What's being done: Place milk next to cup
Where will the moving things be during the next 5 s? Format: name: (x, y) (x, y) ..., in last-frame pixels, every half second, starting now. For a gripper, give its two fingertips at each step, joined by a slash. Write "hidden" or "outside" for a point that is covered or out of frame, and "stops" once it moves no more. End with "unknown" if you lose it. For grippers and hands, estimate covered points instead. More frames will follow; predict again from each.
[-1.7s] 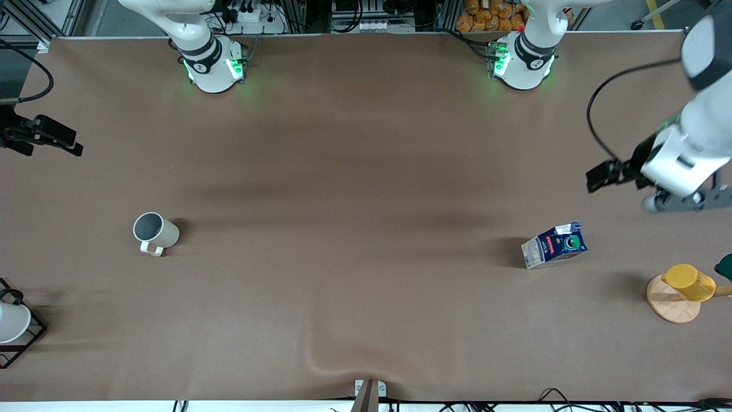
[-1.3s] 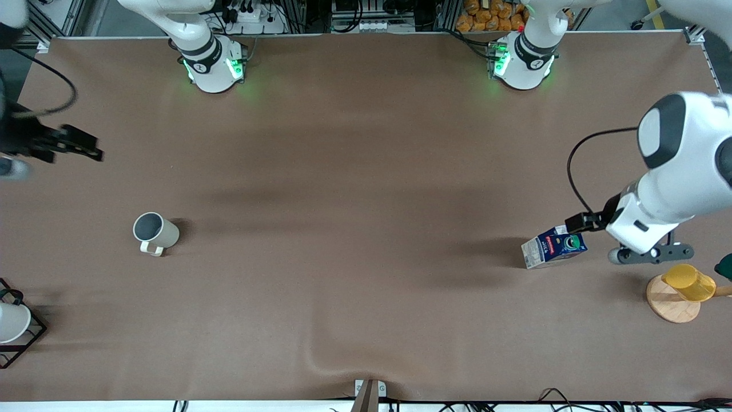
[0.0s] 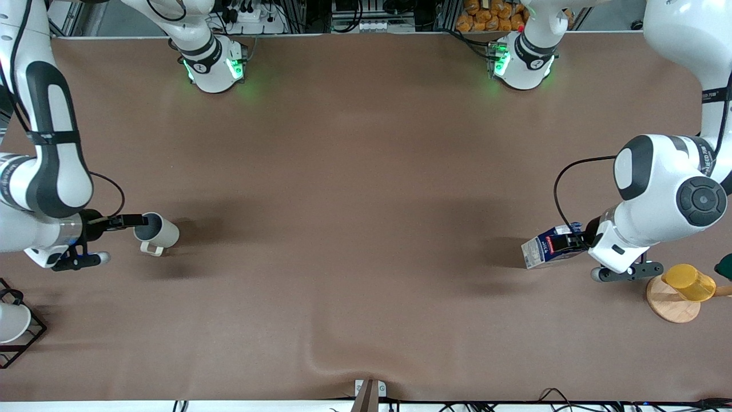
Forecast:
white mug: (156, 232) (156, 232) (156, 232) (156, 233) (154, 237) (161, 243) (207, 238) (281, 226) (334, 216) (367, 214) (365, 223)
blue and white milk carton: (555, 246) (555, 246) (555, 246) (554, 246) (551, 246) (544, 246) (537, 243) (535, 238) (531, 236) (521, 230) (508, 226)
robot's left gripper: (557, 249)/(593, 244) (555, 246)/(589, 241) (558, 246)/(584, 242) (557, 245)/(581, 242) (556, 245)/(578, 241) (548, 243)/(566, 240) (541, 242)/(559, 238) (543, 234)/(561, 230) (536, 231)/(555, 227) (527, 226)/(546, 221) (514, 222)/(532, 217)
robot's right gripper: (117, 226)/(146, 221) (121, 227)/(149, 220) (125, 236)/(152, 228) (133, 235)/(152, 230) (143, 233)/(144, 233) (135, 250)/(136, 250) (188, 241)/(190, 240) (275, 221)/(277, 221) (322, 215)/(323, 215) (354, 213)/(355, 213) (336, 221)/(357, 223)

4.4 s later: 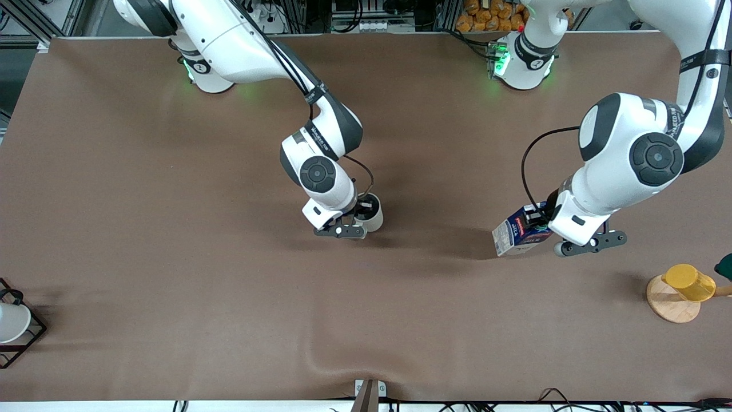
blue and white milk carton: (522, 230) (514, 228) (464, 210) (409, 181) (375, 168) (371, 172) (369, 176) (367, 181) stops
robot's left gripper: (527, 226)/(546, 222) (519, 223)/(537, 219) (466, 204)/(485, 198) (404, 168)/(422, 165) (366, 156)/(383, 154) (361, 167)/(377, 165) (361, 174)/(376, 172) (360, 178)/(378, 175) (346, 175)/(380, 171) (388, 173)/(429, 165) (529, 175)/(578, 167)
robot's right gripper: (354, 212)/(356, 212) (339, 221)/(357, 222) (282, 222)/(315, 228) (195, 229)/(228, 232) (131, 216)/(163, 214) (75, 185)/(116, 179) (54, 156)/(97, 152) (36, 147)/(81, 145) (22, 142)/(68, 142) stops

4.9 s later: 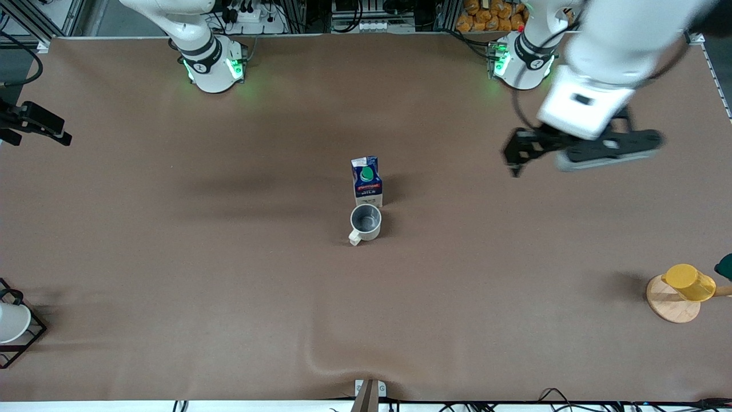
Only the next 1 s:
robot's left gripper: (516, 174)/(564, 165) (591, 177)/(637, 166) (623, 164)/(673, 156)

